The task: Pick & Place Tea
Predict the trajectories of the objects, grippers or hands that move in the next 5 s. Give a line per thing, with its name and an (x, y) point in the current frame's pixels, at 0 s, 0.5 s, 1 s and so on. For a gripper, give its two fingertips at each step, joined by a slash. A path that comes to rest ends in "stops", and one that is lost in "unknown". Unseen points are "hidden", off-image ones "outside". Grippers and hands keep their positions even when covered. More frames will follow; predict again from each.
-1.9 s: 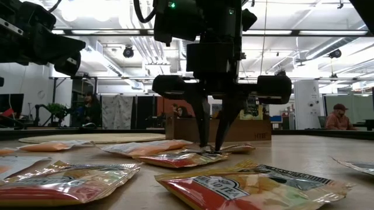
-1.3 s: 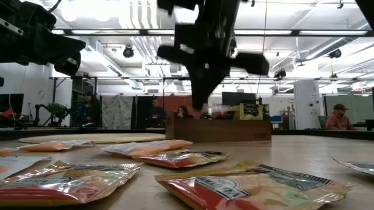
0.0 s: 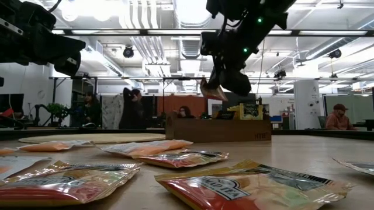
red and gold tea packet: (213, 90) (216, 99) (218, 104) (219, 113) (217, 118) stops
red and gold tea packet: (363, 167) (363, 167) (363, 167) (363, 167) (363, 167) (363, 167) (363, 167) (364, 168) (364, 169) (361, 162) (353, 144)
robot's right gripper: (209, 87)/(209, 87) (214, 96)/(214, 96) (215, 99)/(215, 99) (218, 104)/(217, 100) (212, 97)/(211, 92) (208, 80)/(205, 77) (279, 91)/(267, 88) outside/(348, 106) outside/(357, 133) outside/(364, 171) outside

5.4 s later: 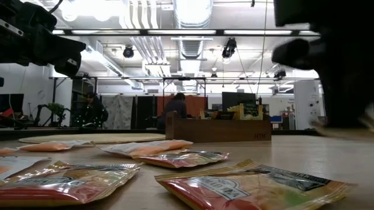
red and gold tea packet: (347, 130) (265, 91) (214, 85) (214, 102) (216, 108) (216, 110) (215, 112) (215, 114) (218, 117) stops
robot's right gripper: (341, 133)/(340, 133) (243, 74)/(243, 74) (212, 76)/(212, 76) (208, 93)/(208, 92) (212, 98)/(212, 98) (211, 103)/(211, 103) (211, 107)/(210, 104) (212, 106)/(210, 99) (212, 86)/(211, 78) (226, 74)/(219, 68) (213, 50)/(210, 54)

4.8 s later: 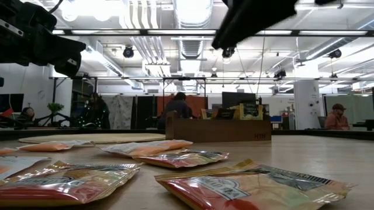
robot's right gripper: (223, 52)/(217, 50) (210, 79)/(212, 79) (166, 56)/(177, 69) (175, 93)/(189, 103) (182, 142)/(198, 143) (184, 152)/(201, 155) (199, 159)/(204, 159) (199, 138)/(199, 138) (199, 136)/(210, 137) (197, 155)/(213, 153) (204, 156)/(205, 156)

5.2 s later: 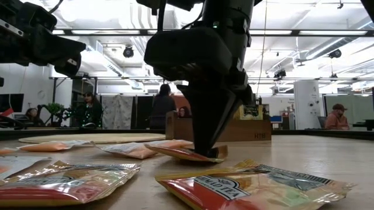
red and gold tea packet: (188, 153) (206, 106) (205, 84) (209, 89) (215, 100) (217, 109) (219, 114) (219, 116) stops
robot's right gripper: (202, 152)/(203, 152) (216, 99)/(216, 99) (205, 65)/(205, 65) (211, 77)/(211, 77) (214, 90)/(214, 90) (215, 97)/(215, 97) (215, 105)/(215, 103) (217, 102)/(214, 94) (214, 73)/(213, 65) (220, 73)/(218, 67) (253, 83)/(246, 83)

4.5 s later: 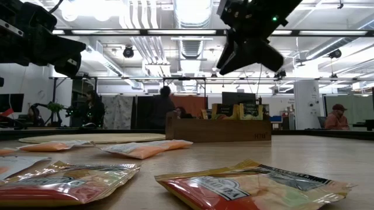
red and gold tea packet: (251, 187) (251, 187) (251, 187) (251, 187) (251, 187) (245, 188) (248, 178) (254, 133) (227, 60) (213, 62) (214, 74)
robot's right gripper: (220, 73)/(218, 67) (253, 83)/(246, 83) (250, 75)/(249, 81) (240, 87)/(254, 101) (245, 126)/(274, 129) (256, 176)/(287, 168) (268, 186)/(276, 183) (265, 118)/(265, 118) (228, 51)/(228, 51) (213, 55)/(213, 55) (216, 73)/(216, 73)

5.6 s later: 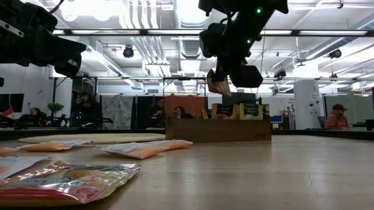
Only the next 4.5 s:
red and gold tea packet: (218, 83) (219, 94) (220, 103) (219, 106) (217, 110) (216, 115) (216, 118) stops
robot's right gripper: (217, 78)/(217, 78) (218, 87)/(218, 87) (219, 96)/(219, 96) (215, 101)/(215, 100) (217, 104)/(214, 98) (216, 86)/(214, 79) (207, 52)/(207, 52) (203, 17)/(203, 17) (223, 25)/(224, 25) (254, 31)/(254, 31)

